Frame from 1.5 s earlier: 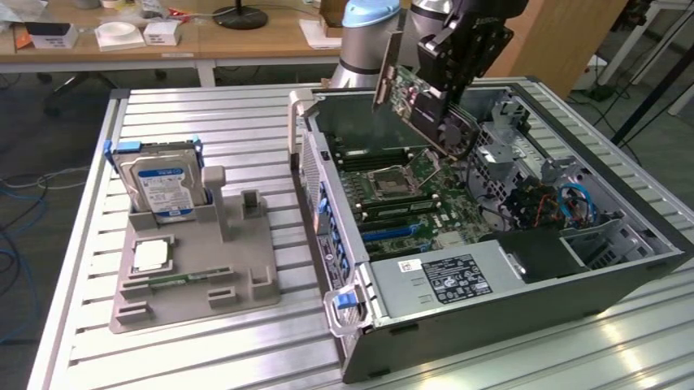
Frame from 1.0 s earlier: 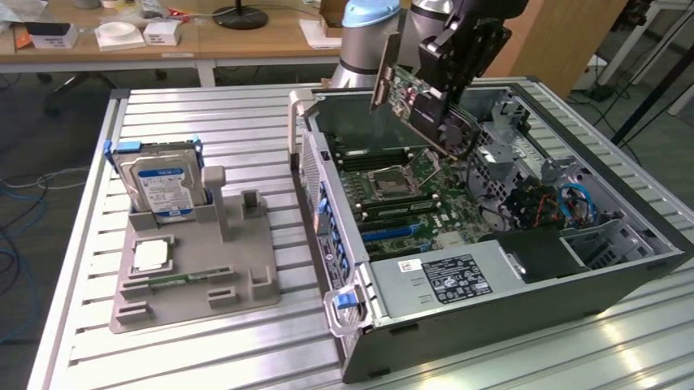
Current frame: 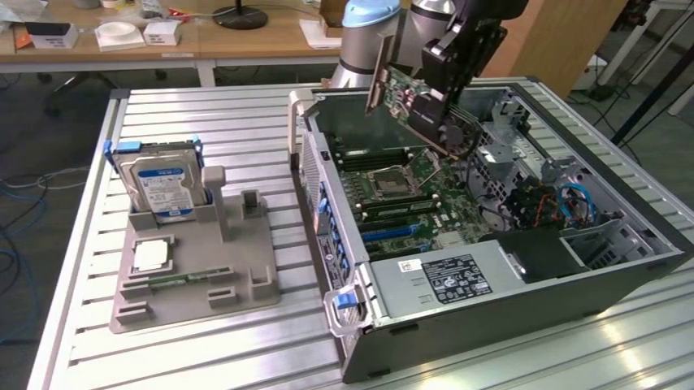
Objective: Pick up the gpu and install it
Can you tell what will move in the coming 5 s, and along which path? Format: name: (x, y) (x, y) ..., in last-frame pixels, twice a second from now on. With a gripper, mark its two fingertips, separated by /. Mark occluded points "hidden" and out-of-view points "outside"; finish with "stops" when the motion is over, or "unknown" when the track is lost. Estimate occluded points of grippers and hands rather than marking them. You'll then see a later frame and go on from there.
graphics card: (425, 112) (424, 112) (423, 113) (422, 114) (421, 115) (420, 116) (419, 117) (417, 118) stops

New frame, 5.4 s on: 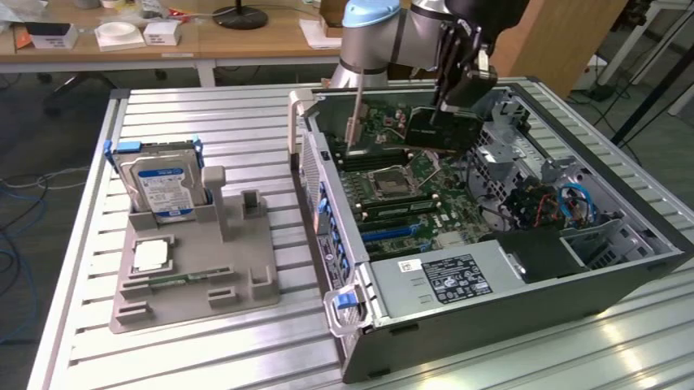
graphics card: (414, 125) (414, 126) (414, 127) (414, 129) (415, 131) (416, 134) (418, 137) (418, 139) stops
gripper: (435, 117)/(438, 125) (435, 118)/(438, 125) (434, 118)/(439, 126) (434, 118)/(439, 126) (435, 119)/(439, 127) (436, 122)/(441, 130) (437, 125)/(442, 133) (437, 127)/(442, 135) stops

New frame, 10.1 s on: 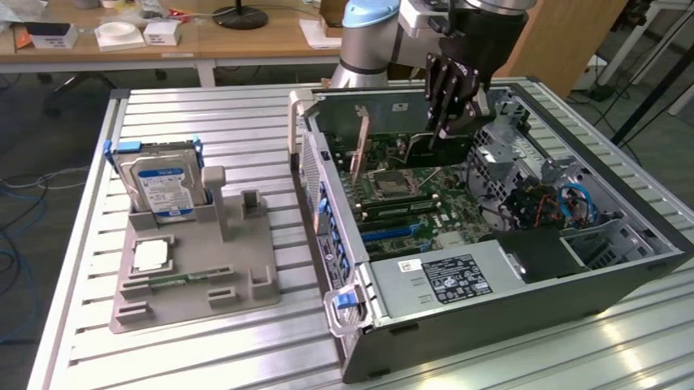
graphics card: (412, 152) (411, 154) (410, 157) (409, 160) (408, 164) (407, 167) (407, 170) (407, 175) (407, 179) (407, 183) (407, 188)
gripper: (430, 139)/(435, 148) (430, 141)/(435, 149) (429, 144)/(434, 152) (428, 148)/(432, 156) (426, 152)/(431, 160) (425, 156)/(429, 164) (425, 158)/(429, 166) (426, 162)/(430, 171) (425, 167)/(429, 175) (424, 172)/(428, 180) (425, 177)/(429, 186)

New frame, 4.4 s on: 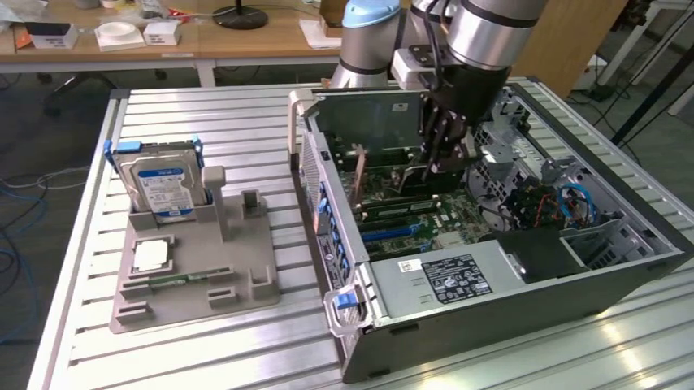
graphics card: (407, 182) (407, 187) (406, 192) (404, 197) (401, 202) (399, 206) (396, 209) (394, 211) stops
gripper: (424, 171)/(428, 179) (425, 176)/(429, 185) (425, 181)/(429, 190) (423, 186)/(427, 194) (419, 190)/(424, 199) (417, 194)/(421, 203) (414, 197)/(418, 206) (412, 200)/(416, 208) stops

